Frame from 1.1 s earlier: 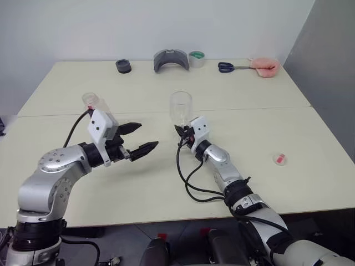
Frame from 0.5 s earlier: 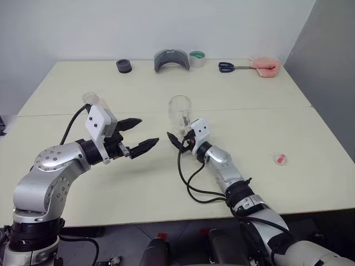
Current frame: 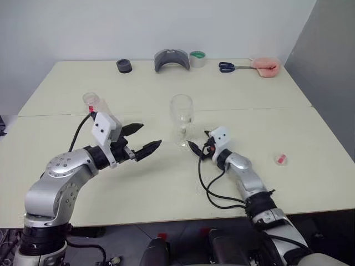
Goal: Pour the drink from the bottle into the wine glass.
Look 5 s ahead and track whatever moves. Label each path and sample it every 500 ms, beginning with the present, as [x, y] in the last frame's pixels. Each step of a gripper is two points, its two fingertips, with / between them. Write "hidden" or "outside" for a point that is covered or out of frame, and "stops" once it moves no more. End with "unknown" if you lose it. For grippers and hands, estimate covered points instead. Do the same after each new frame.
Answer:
clear wine glass: [182, 118] [186, 118] [189, 118] [194, 118] stops
clear bottle of orange drink: [102, 116] [108, 114] [110, 113] [116, 111] [117, 110] [117, 110] [116, 110] [135, 96] [153, 82] [166, 74] [171, 73]
left gripper: [144, 125]/[162, 140] [121, 147]/[143, 154] [109, 146]/[134, 150] [102, 142]/[128, 144] [94, 130]/[122, 130] [99, 117]/[126, 117] [105, 111]/[129, 113] [124, 97]/[145, 101] [142, 82]/[161, 89] [155, 71]/[169, 84] [164, 65]/[169, 83]
right gripper: [187, 140]/[204, 131] [204, 167]/[219, 152] [198, 160]/[213, 142] [194, 158]/[209, 139] [189, 159]/[202, 137] [189, 157]/[202, 136] [186, 157]/[200, 135] [192, 149]/[207, 127] [198, 140]/[215, 120] [208, 134]/[224, 114] [215, 131]/[232, 112]

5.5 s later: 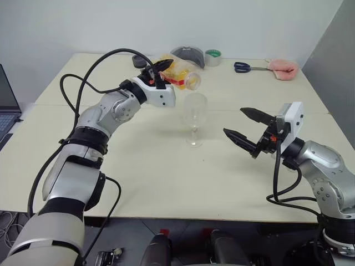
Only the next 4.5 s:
clear bottle of orange drink: [176, 71] [174, 66] [173, 62] [172, 59] [171, 58] [172, 59] [172, 60] [161, 69] [139, 91] [116, 112]
left gripper: [174, 60]/[170, 82] [173, 54]/[169, 77] [171, 50]/[167, 73] [170, 47]/[166, 70] [169, 46]/[165, 69] [170, 47]/[166, 70] [168, 49]/[168, 71] [154, 61]/[162, 77] [130, 87]/[144, 96] [106, 114]/[125, 115]
right gripper: [223, 129]/[240, 109] [223, 129]/[240, 110] [223, 130]/[240, 110] [222, 131]/[238, 111] [220, 134]/[236, 114] [220, 134]/[235, 115] [218, 134]/[234, 114] [210, 138]/[225, 117] [196, 148]/[209, 124] [182, 157]/[193, 131]

